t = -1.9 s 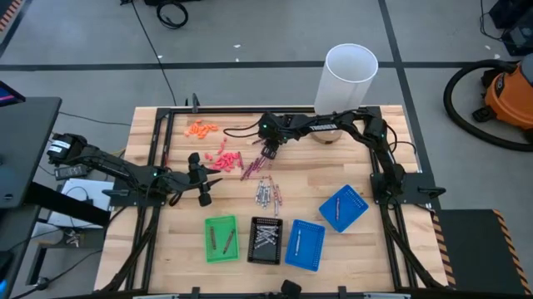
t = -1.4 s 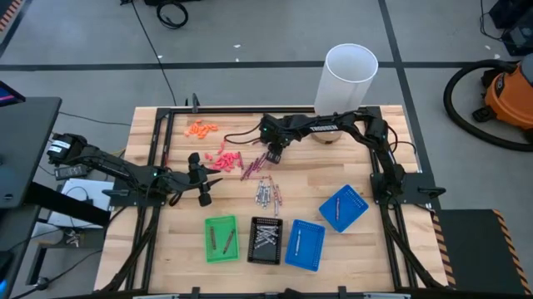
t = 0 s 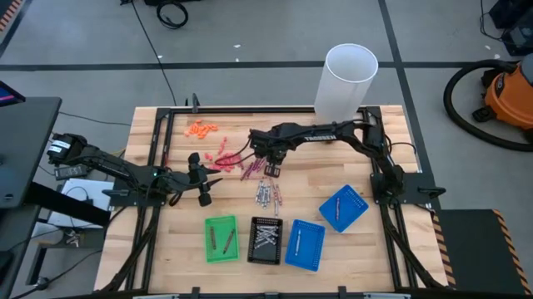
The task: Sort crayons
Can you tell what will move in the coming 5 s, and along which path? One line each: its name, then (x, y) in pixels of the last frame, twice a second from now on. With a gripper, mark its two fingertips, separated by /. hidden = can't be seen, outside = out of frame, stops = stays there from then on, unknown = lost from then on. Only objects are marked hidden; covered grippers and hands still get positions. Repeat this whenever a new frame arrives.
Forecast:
robot's right gripper: (273, 160)/(273, 159) (269, 171)/(269, 170) (265, 187)/(265, 186) (260, 205)/(261, 204) (268, 229)/(268, 228) (271, 236)/(271, 235) (269, 236)/(269, 233) (274, 200)/(276, 197) (273, 178)/(274, 173) (273, 169)/(273, 164) (276, 165)/(276, 161)

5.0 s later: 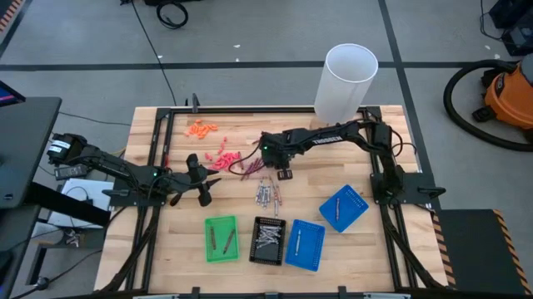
robot's right gripper: (276, 165)/(275, 161) (278, 166)/(278, 165) (278, 168)/(278, 168) (283, 171)/(283, 171) (276, 173)/(276, 172) (271, 180)/(271, 179) (266, 189)/(266, 188) (270, 202)/(270, 201) (292, 201)/(292, 201) (314, 199)/(314, 199) (330, 205)/(330, 204)

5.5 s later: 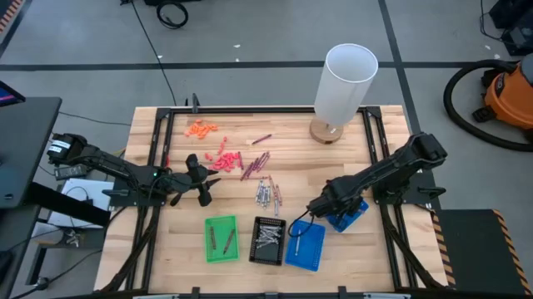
robot's right gripper: (355, 209)/(355, 208) (349, 203)/(349, 202) (344, 203)/(344, 202) (344, 205)/(346, 200) (311, 192)/(312, 187) (288, 182)/(290, 178) (277, 185)/(280, 181) (262, 184)/(264, 179) (255, 179)/(256, 174) stops

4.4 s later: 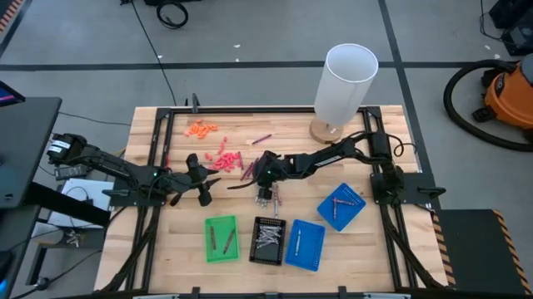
robot's right gripper: (253, 180)/(254, 176) (254, 179)/(255, 175) (258, 178)/(258, 178) (259, 177)/(259, 177) (273, 179)/(273, 179) (308, 192)/(308, 191) (341, 204)/(340, 203) (343, 207)/(343, 206) (339, 208)/(338, 203) (315, 197)/(314, 191) (281, 167)/(284, 163)

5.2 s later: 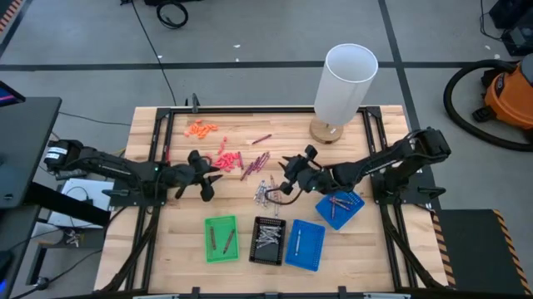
purple crayon: (247, 171) (247, 171) (247, 171) (248, 171) (249, 172) (249, 174) (248, 185) (242, 211) hidden hidden hidden
robot's left gripper: (220, 169)/(223, 175) (230, 170)/(233, 175) (241, 172)/(244, 177) (244, 171)/(247, 176) (244, 176)/(245, 177) (244, 177)/(244, 178) (245, 183)/(245, 183) (234, 215)/(233, 217) (220, 233)/(219, 234) stops

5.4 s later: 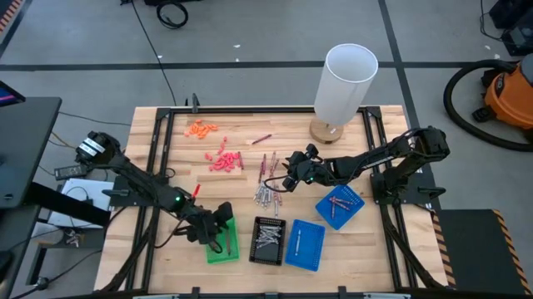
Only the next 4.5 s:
robot's left gripper: (229, 228)/(223, 232) (240, 211)/(236, 217) (245, 178)/(244, 185) (244, 168)/(242, 174) (246, 163)/(242, 168) (244, 162)/(240, 167) (246, 165)/(242, 170) (244, 160)/(240, 164) (241, 162)/(241, 162) (242, 164)/(242, 164)

